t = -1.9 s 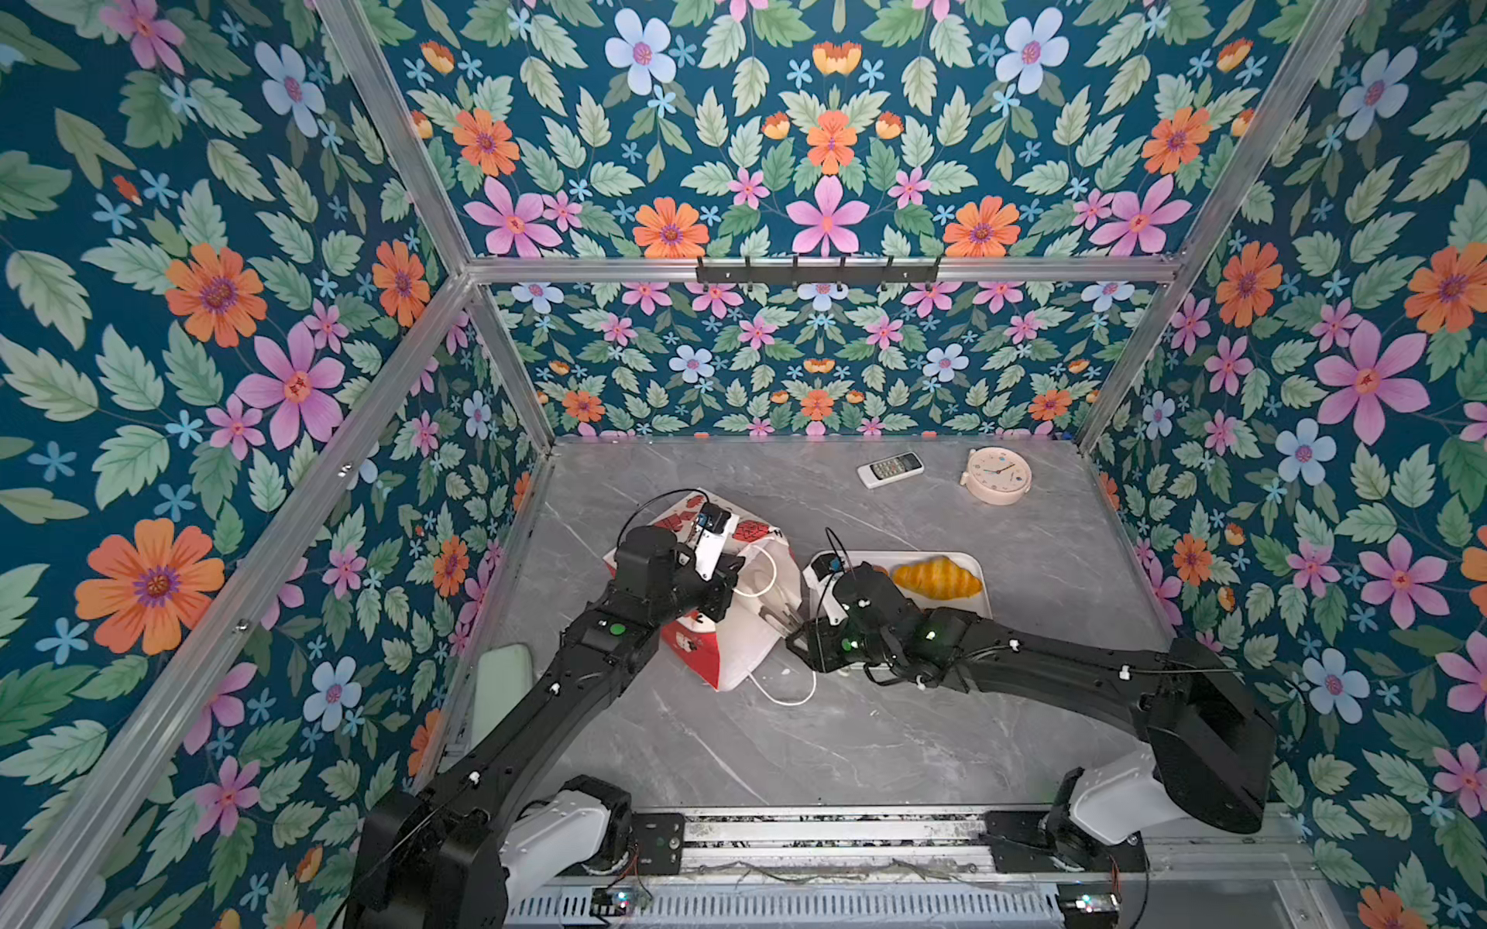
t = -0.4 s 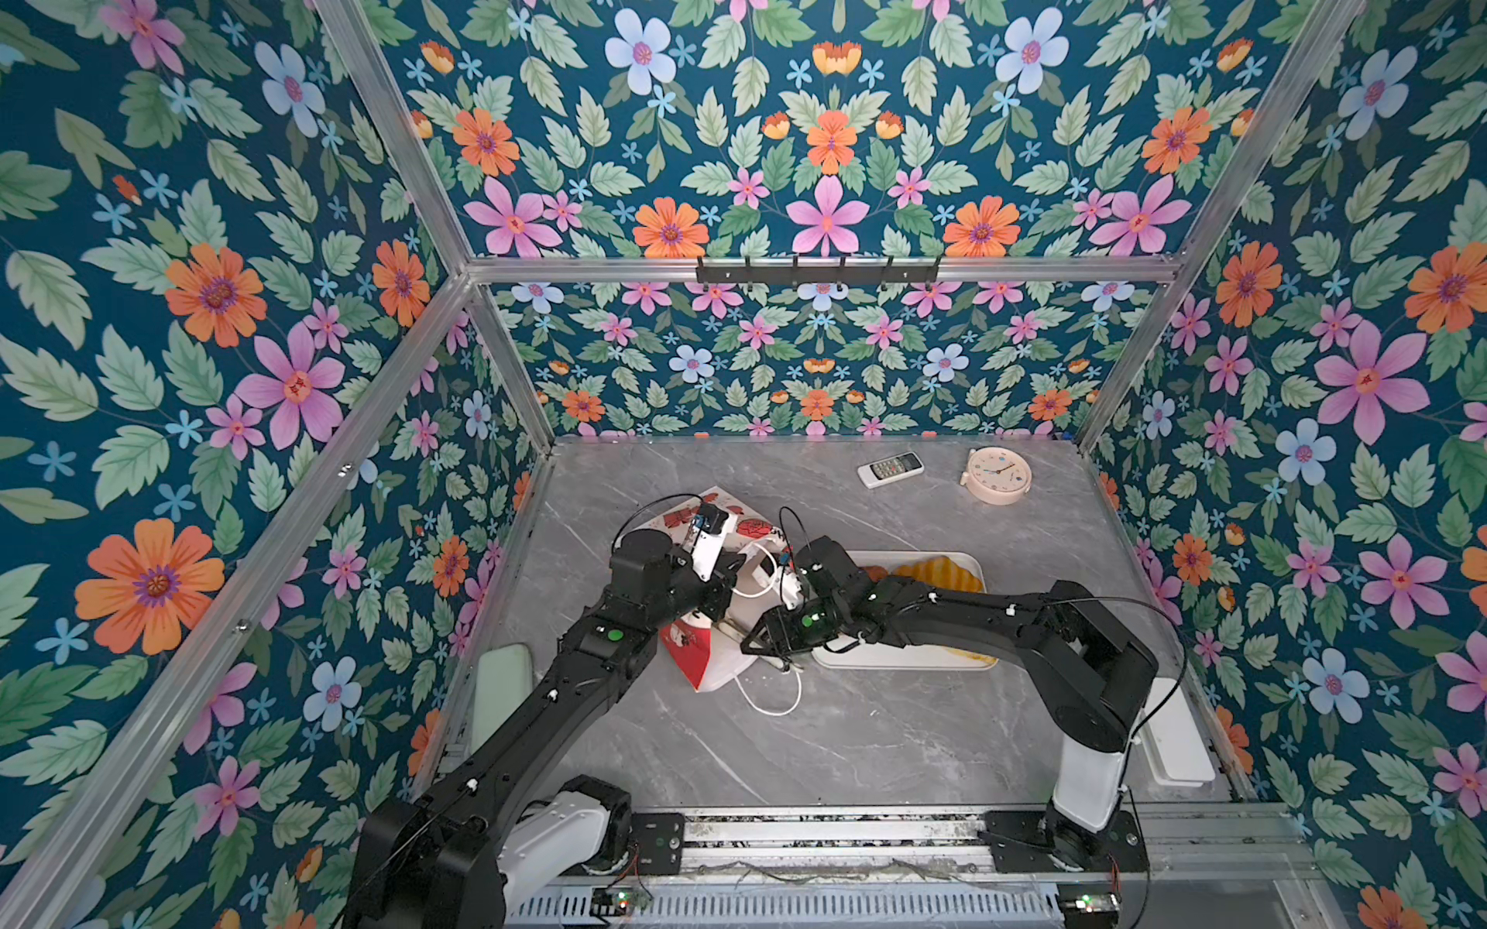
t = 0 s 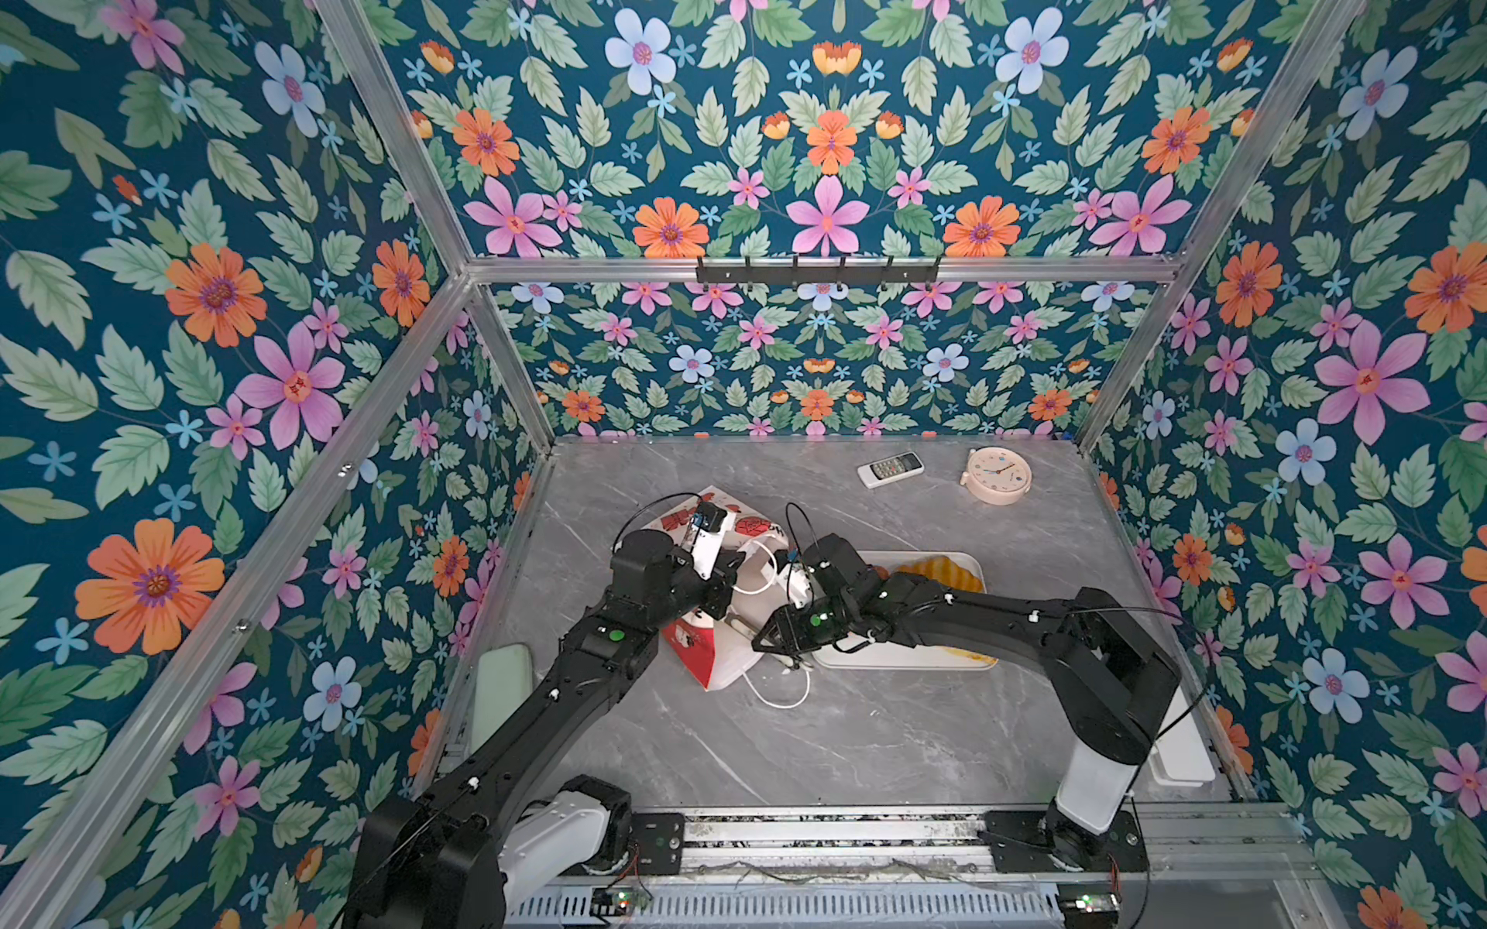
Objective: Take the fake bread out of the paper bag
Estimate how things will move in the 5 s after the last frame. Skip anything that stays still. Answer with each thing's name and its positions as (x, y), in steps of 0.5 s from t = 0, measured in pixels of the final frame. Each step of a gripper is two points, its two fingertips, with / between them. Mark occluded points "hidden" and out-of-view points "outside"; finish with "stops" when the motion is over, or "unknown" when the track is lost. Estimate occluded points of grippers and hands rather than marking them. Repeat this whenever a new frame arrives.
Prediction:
white-tipped metal tongs: (750, 632) (820, 640) (897, 643) (957, 672) (982, 689) (986, 680) (982, 663) (960, 656) (947, 639) (936, 623) (939, 627)
yellow ridged ring bread: hidden (751, 602) (822, 590) (894, 625) (930, 641) (937, 629) (928, 614) (902, 626) (893, 621) stops
robot's right gripper: (754, 644)/(764, 642) (810, 657)/(821, 653) (896, 663)/(909, 658) (960, 688)/(975, 684) (981, 718)/(998, 717) (983, 694)/(999, 696) (979, 678)/(995, 679) (951, 674)/(966, 674) (945, 654)/(963, 657) (930, 632)/(951, 638) (939, 636)/(960, 642)

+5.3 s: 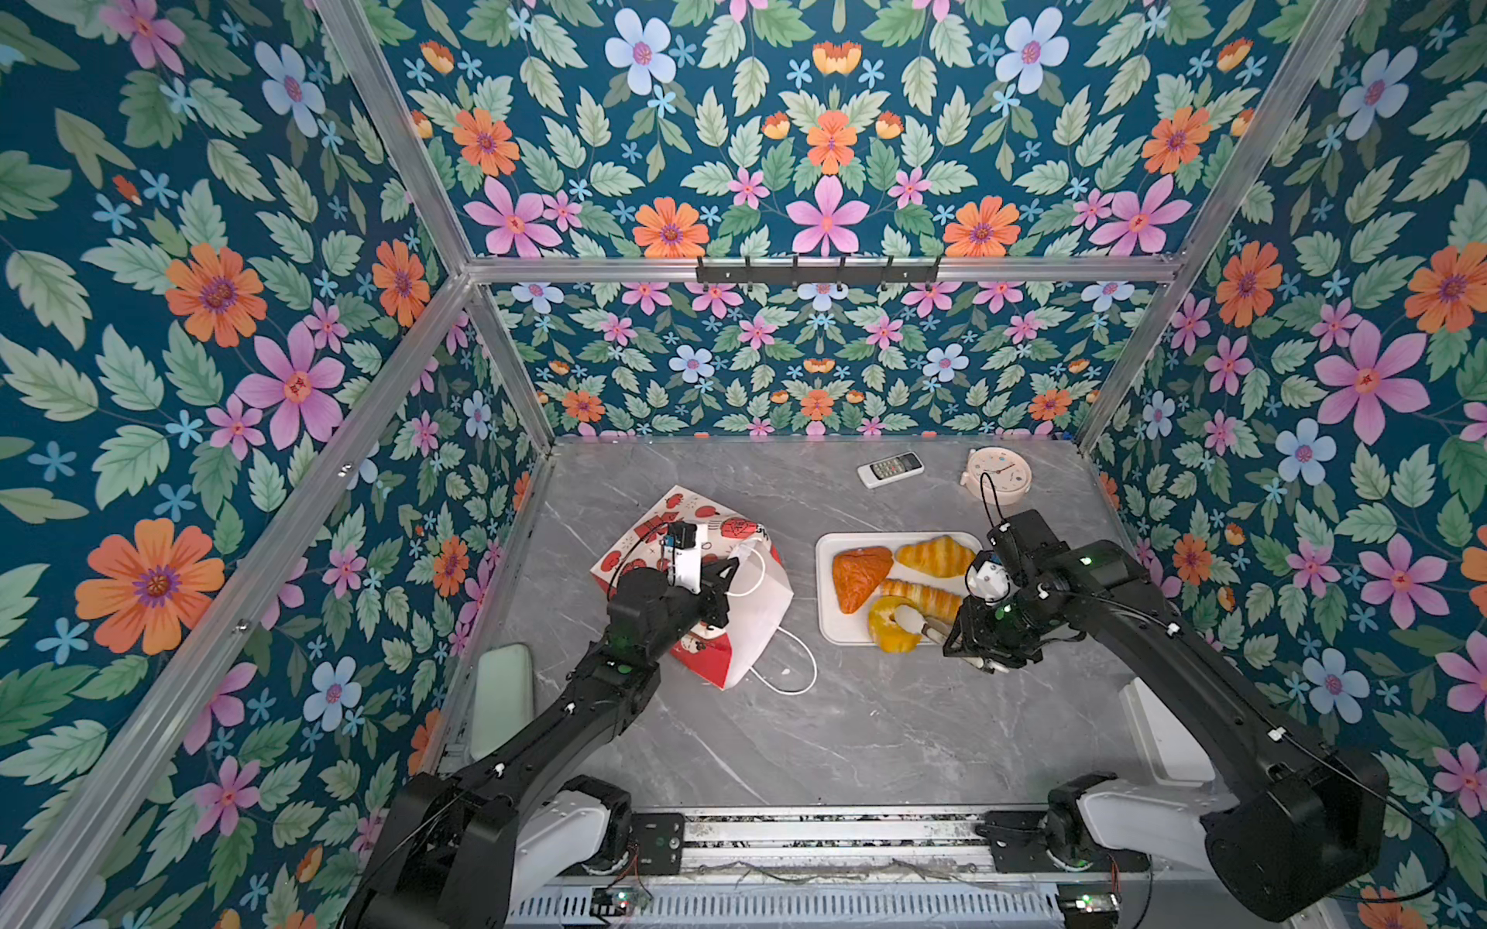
white-tipped metal tongs: (948, 641) (955, 640) (961, 655) (947, 649) (944, 642) (957, 615) (947, 619) (922, 638) (904, 657) stops
yellow ridged ring bread: (897, 622) (897, 622) (897, 622) (895, 618) (895, 610) (905, 582) (912, 572) (897, 587) (890, 606) stops
robot's right gripper: (945, 653)/(967, 659) (949, 651)/(972, 658) (952, 668)/(975, 676) (938, 661)/(959, 671) (933, 658)/(949, 666) (958, 625)/(976, 627) (948, 628)/(963, 615) (944, 645)/(956, 630) (925, 670)/(936, 656) (935, 670)/(945, 655) (938, 667)/(948, 653)

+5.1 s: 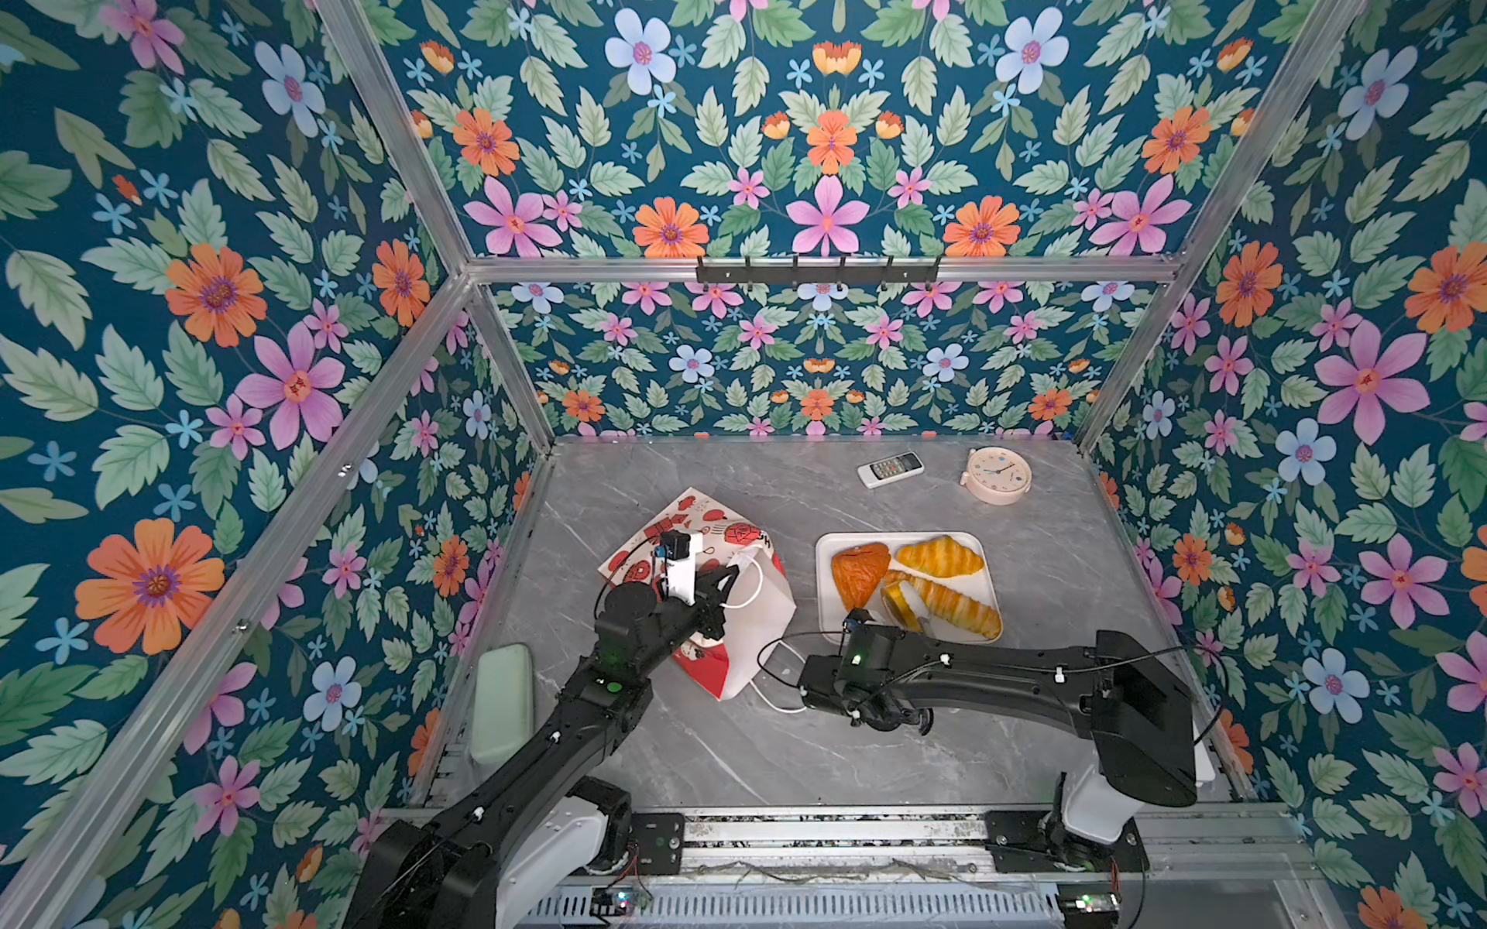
white-tipped metal tongs: (908, 655) (900, 663) (901, 665) (913, 662) (918, 671) (882, 675) (832, 655) (809, 648) (782, 634) (760, 623) (743, 616)
robot's right gripper: (934, 668)/(945, 655) (904, 692)/(921, 673) (901, 687)/(919, 670) (914, 689)/(933, 678) (918, 699)/(938, 692) (883, 693)/(899, 687) (832, 671)/(846, 665) (804, 662)/(819, 656) (774, 645)/(791, 639) (759, 642)/(774, 637) (745, 635)/(760, 629)

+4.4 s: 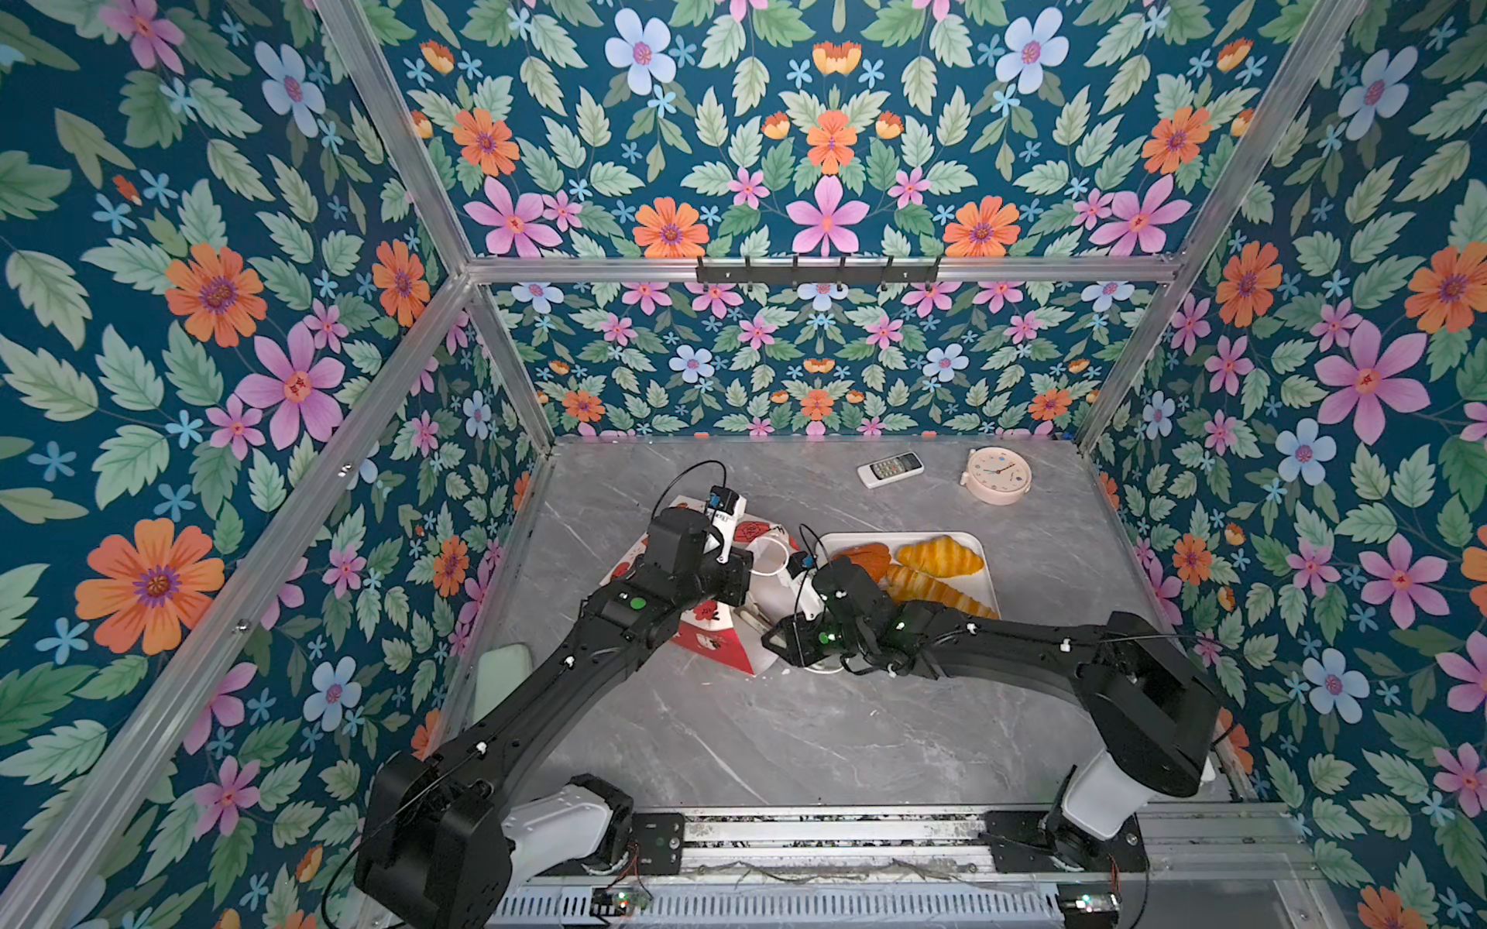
white-tipped metal tongs: (764, 625) (748, 618) (746, 618) (770, 629) (776, 612) (765, 609) (769, 611) (785, 617) (833, 630) (901, 634) (968, 622)
tan bagel: hidden hidden hidden hidden hidden hidden hidden hidden (766, 583) (834, 582) (919, 566)
robot's left gripper: (751, 556)/(751, 556) (754, 559)/(754, 559) (751, 564)/(751, 564) (748, 560)/(748, 560) (746, 560)/(746, 560) (750, 560)/(750, 560) (749, 561)/(749, 561) (742, 556)/(742, 556) (729, 548)/(729, 548) stops
robot's right gripper: (764, 641)/(780, 635) (747, 637)/(763, 631) (750, 631)/(760, 627) (771, 640)/(780, 636) (768, 627)/(784, 620) (763, 631)/(781, 624) (758, 630)/(770, 626) (783, 636)/(795, 632) (831, 650)/(843, 645) (909, 654)/(923, 649) (966, 639)/(981, 638)

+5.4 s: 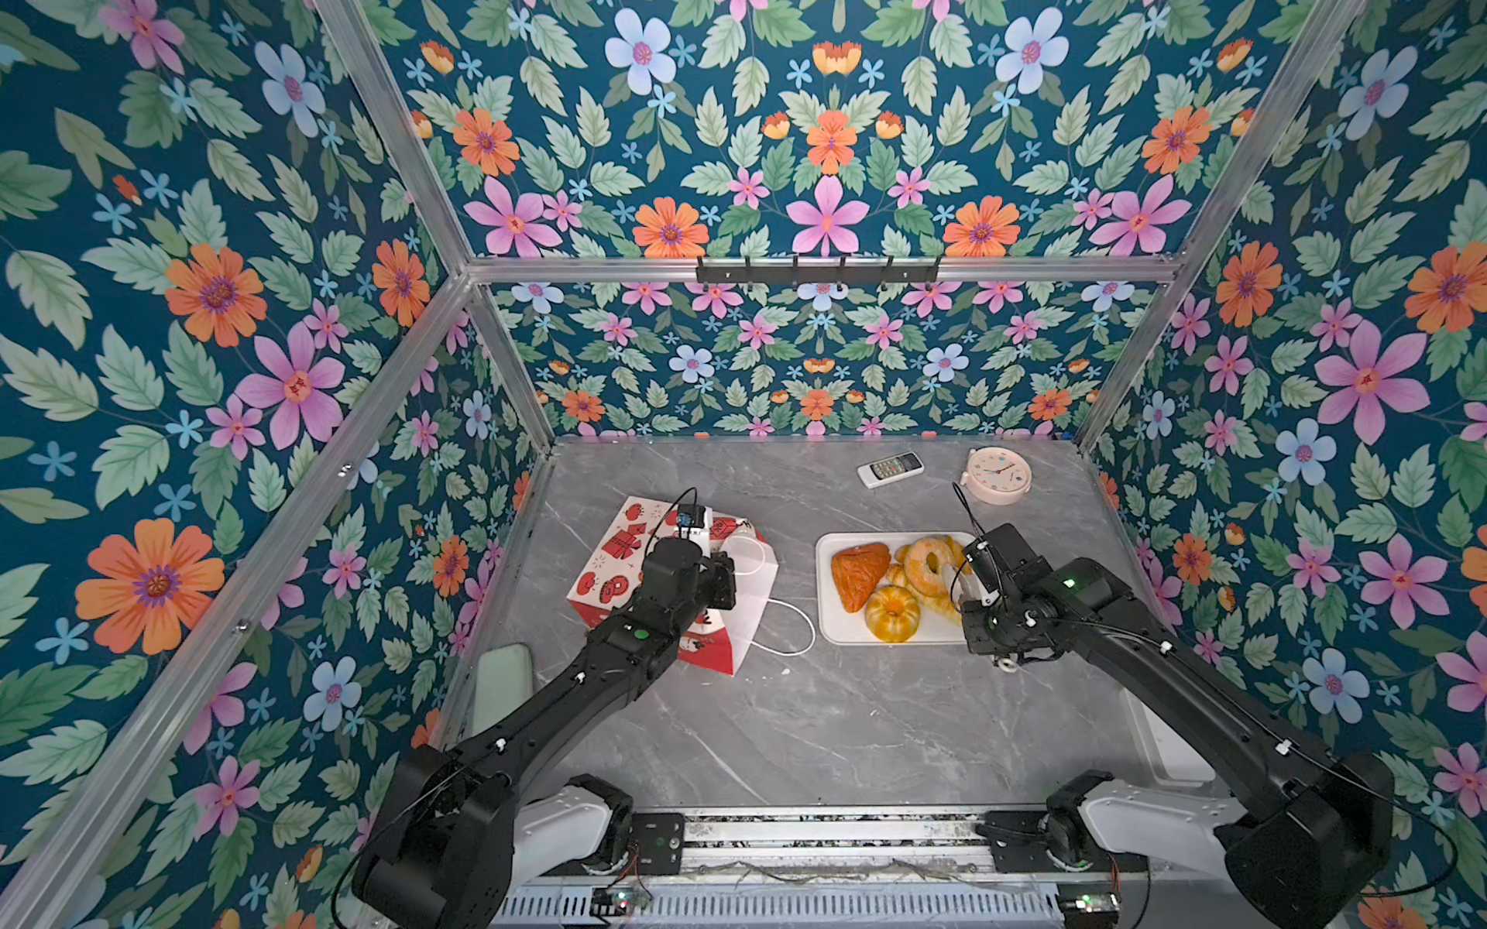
red and white paper bag: (676, 581) (676, 582) (676, 583) (683, 580) (699, 578) (711, 577) (717, 575) stops
white-tipped metal tongs: (976, 620) (981, 615) (987, 616) (920, 622) (837, 630) (794, 624) (773, 614) (770, 609) (778, 606) stops
robot's left gripper: (723, 556)/(723, 556) (725, 558)/(725, 558) (725, 562)/(725, 562) (730, 546)/(730, 546) (736, 547)/(736, 547) (746, 549)/(746, 549) (753, 547)/(753, 547) (758, 545)/(758, 545) (762, 544)/(762, 544) (762, 543)/(762, 543) (758, 527)/(758, 527)
robot's right gripper: (973, 636)/(989, 634) (981, 636)/(1000, 634) (985, 635)/(1014, 634) (939, 628)/(965, 624) (824, 641)/(842, 635) (782, 636)/(799, 631) (767, 634)/(784, 629) (764, 627)/(782, 621) (757, 611)/(776, 605) (773, 607)/(791, 603) (777, 606)/(795, 603)

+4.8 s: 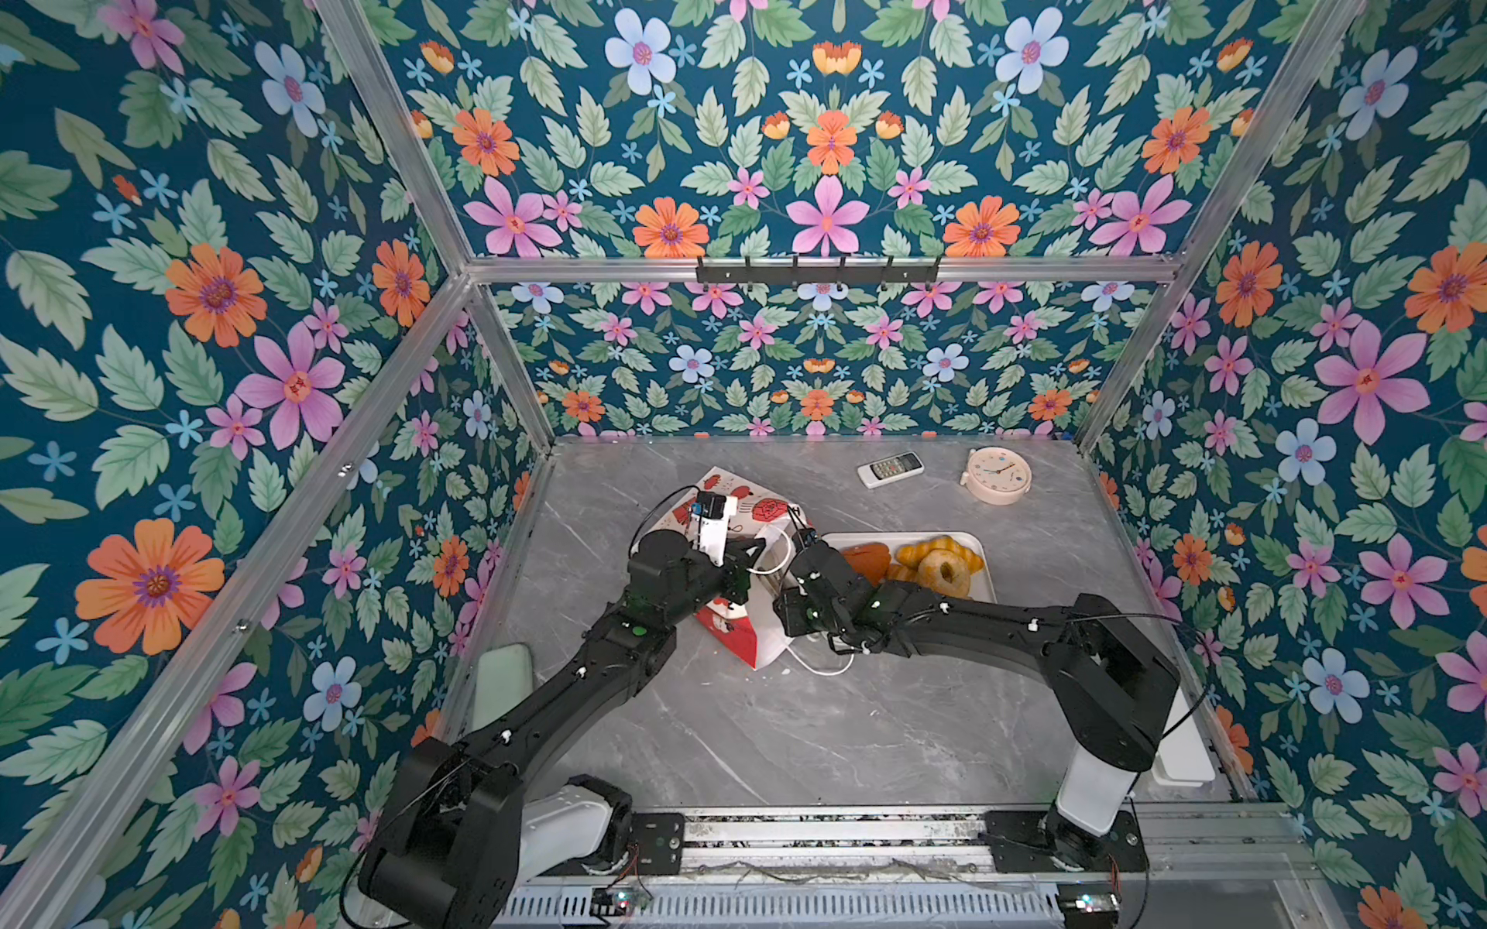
white-tipped metal tongs: (788, 602) (783, 597) (753, 592) (755, 592) (746, 589) (746, 588) (746, 588) (741, 587) (738, 585) (740, 579) (731, 563)
robot's right gripper: (777, 604)/(794, 601) (774, 606)/(792, 604) (752, 598)/(770, 597) (758, 606)/(775, 607) (750, 598)/(768, 599) (758, 598)/(778, 599) (757, 596)/(774, 596) (748, 593)/(764, 593) (744, 604)/(760, 604) (733, 611)/(750, 610) (733, 587)/(750, 588)

